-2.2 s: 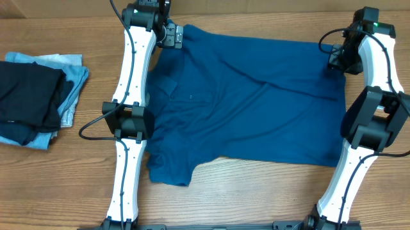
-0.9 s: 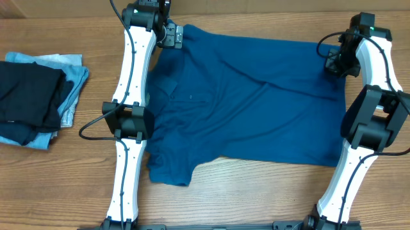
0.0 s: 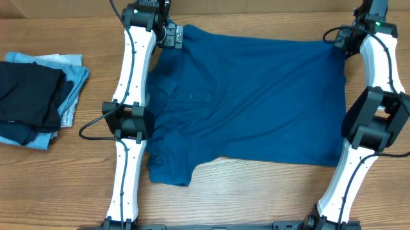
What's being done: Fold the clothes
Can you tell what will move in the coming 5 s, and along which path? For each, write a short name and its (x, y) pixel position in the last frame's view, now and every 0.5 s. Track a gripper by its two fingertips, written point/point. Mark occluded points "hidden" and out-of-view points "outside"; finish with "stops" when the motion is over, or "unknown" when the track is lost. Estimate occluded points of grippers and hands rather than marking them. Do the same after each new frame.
robot's left gripper: (150, 41)/(178, 42) (150, 41)/(178, 42) (150, 36)/(178, 36) (144, 45)/(175, 46) (158, 50)/(200, 51) (151, 104)/(164, 103) (162, 121)/(166, 121) (163, 115)/(167, 115) (150, 107)/(155, 106) (140, 94)/(163, 91) (175, 148)/(175, 148)
robot's right gripper: (350, 47)/(350, 47) (352, 50)/(364, 52) (332, 57)/(352, 63) (335, 58)/(354, 66) (337, 86)/(353, 95) (325, 138)/(326, 139) (325, 148)/(325, 148) (326, 155)/(326, 155) (339, 145)/(339, 145) stops

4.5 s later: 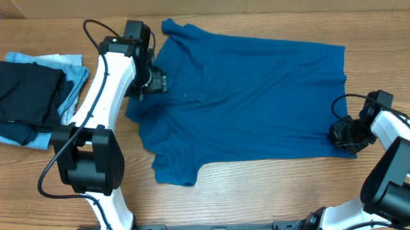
robot's left gripper: (140, 94)/(163, 91) (175, 148)/(175, 148) (166, 174)/(166, 174) (159, 186)/(159, 186) (177, 109)/(200, 109) (179, 81)/(210, 80) (179, 81)/(210, 80) (179, 81)/(210, 80) (175, 77)/(206, 76) (152, 40)/(181, 33) (161, 30)/(179, 25)
robot's right gripper: (339, 143)/(340, 145) (339, 143)/(339, 143) (339, 143)/(339, 143) (339, 144)/(340, 144) (338, 107)/(358, 130) (337, 94)/(355, 119) (337, 94)/(355, 119) (337, 94)/(355, 119) (337, 94)/(355, 119) (341, 85)/(359, 109) (347, 64)/(364, 86)

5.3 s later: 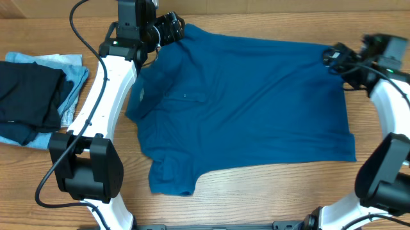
robot's left gripper: (163, 30)/(182, 22) (162, 12)/(181, 5) (161, 17)/(186, 8) (167, 21)/(189, 14) (147, 42)/(177, 34) (147, 73)/(179, 67) (137, 107)/(174, 103) (145, 159)/(177, 154) (155, 167)/(186, 164) (159, 170)/(190, 166) (159, 173)/(189, 169)
robot's right gripper: (319, 56)/(343, 69) (306, 64)/(336, 70) (314, 55)/(344, 57) (324, 59)/(353, 62) (336, 68)/(367, 80) (335, 102)/(362, 124) (358, 116)/(386, 145) (345, 145)/(370, 175) (341, 144)/(362, 171) (338, 145)/(361, 169) (333, 146)/(354, 170)

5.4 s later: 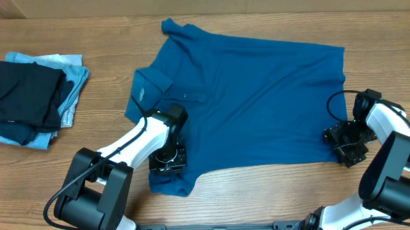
blue polo shirt: (240, 104) (240, 105) (240, 105) (240, 104) (241, 98) (237, 87) (235, 84) stops
robot's left gripper: (170, 175)/(176, 174) (160, 171)/(179, 170) (149, 176)/(180, 175) (167, 180)/(167, 180) (169, 146)/(170, 146) (158, 116)/(159, 115) (153, 104)/(160, 102) (150, 96)/(165, 93) (165, 111)/(165, 111) (158, 107)/(160, 107) (164, 110)/(165, 110)
robot's right gripper: (332, 148)/(349, 167) (333, 152)/(345, 166) (333, 150)/(346, 166) (334, 151)/(344, 163) (346, 148)/(346, 148) (346, 121)/(346, 121) (340, 104)/(341, 104) (334, 83)/(352, 98) (323, 102)/(323, 102) (322, 100)/(322, 100) (308, 100)/(308, 100)

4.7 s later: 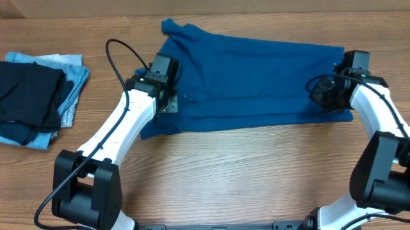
robot's left gripper: (159, 105)/(161, 105) (163, 113)/(163, 113) (153, 112)/(153, 112) (146, 111)/(146, 110) (165, 110)/(181, 116) (173, 120)/(187, 128) (174, 121)/(187, 130) (180, 120)/(183, 122) (179, 99)/(179, 100) (178, 79)/(180, 79) (177, 74)/(178, 75)
robot's right gripper: (318, 101)/(318, 101) (308, 99)/(308, 99) (309, 110)/(312, 111) (314, 107)/(317, 108) (314, 106)/(318, 107) (315, 106)/(318, 107) (315, 106)/(318, 107) (315, 106)/(318, 107) (315, 106)/(318, 107) (315, 102)/(318, 103) (304, 103)/(308, 103)

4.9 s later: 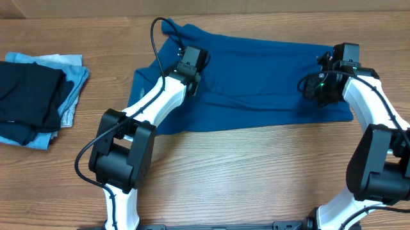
robot's left gripper: (177, 78)/(178, 78) (177, 70)/(180, 71) (176, 70)/(180, 71) (175, 71)/(180, 73) (174, 71)/(180, 73) (173, 72)/(180, 74) (167, 64)/(175, 65) (148, 96)/(179, 102) (152, 108)/(177, 112) (160, 100)/(169, 102) (163, 77)/(166, 78)
robot's right gripper: (308, 95)/(311, 96) (314, 104)/(325, 113) (328, 106)/(335, 116) (330, 104)/(336, 112) (334, 108)/(335, 109) (342, 78)/(343, 80) (333, 84)/(339, 87) (325, 83)/(325, 83) (319, 82)/(321, 82) (319, 83)/(320, 84) (318, 85)/(320, 86)

